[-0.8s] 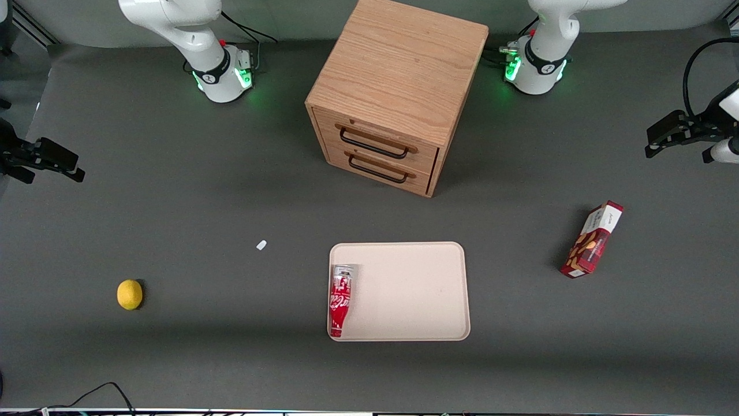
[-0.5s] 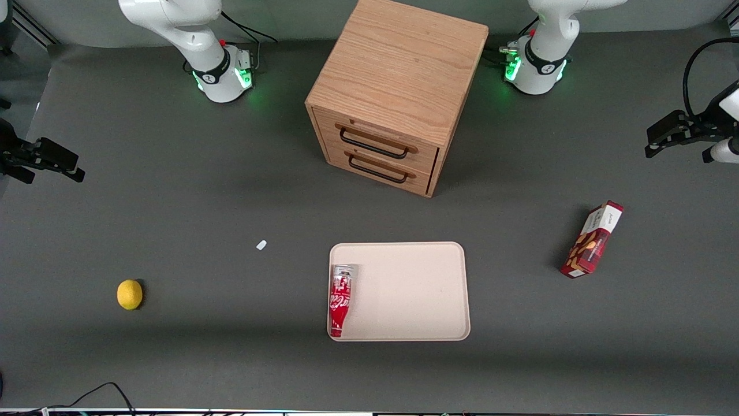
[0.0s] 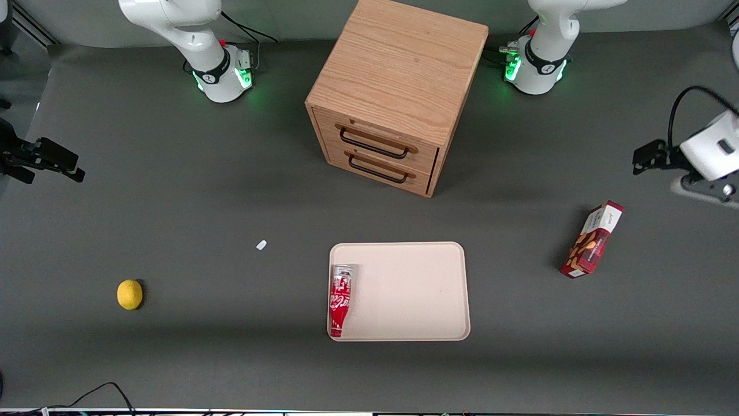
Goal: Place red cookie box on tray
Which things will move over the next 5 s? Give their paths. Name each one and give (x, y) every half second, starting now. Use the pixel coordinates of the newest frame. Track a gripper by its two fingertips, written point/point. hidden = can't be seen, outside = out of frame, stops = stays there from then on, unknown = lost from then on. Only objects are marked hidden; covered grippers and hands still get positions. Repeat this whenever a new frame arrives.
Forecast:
red cookie box: (592, 239) (592, 239) (592, 239) (592, 239) (591, 238) (597, 240) (622, 237) (594, 226) (510, 250) (461, 272) (456, 278)
gripper: (636, 170)/(685, 181) (615, 216)/(656, 232) (590, 231)/(624, 245) (576, 235)/(608, 249) (583, 240)/(596, 246) (590, 244)/(595, 246) (618, 241)/(624, 244) (588, 233)/(595, 234) (507, 257)/(514, 258) (456, 278)/(462, 279) (452, 282)/(457, 283)

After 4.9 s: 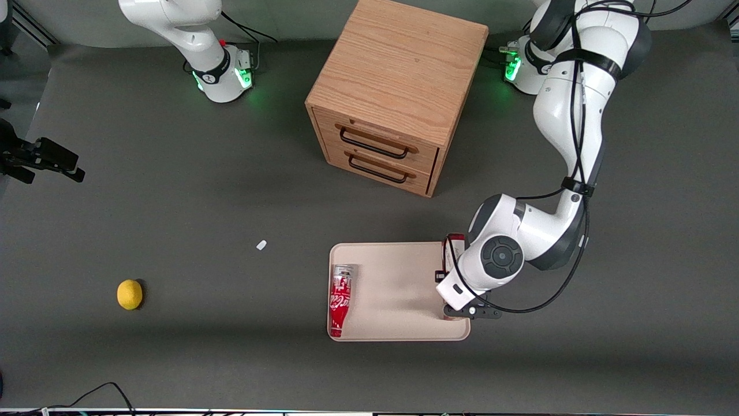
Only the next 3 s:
gripper: (452, 282)/(458, 283) (452, 283)/(458, 284) (447, 286)/(466, 286) (441, 287)/(474, 288) (471, 287)/(509, 286) (574, 229)/(620, 225) (636, 166)/(688, 165)

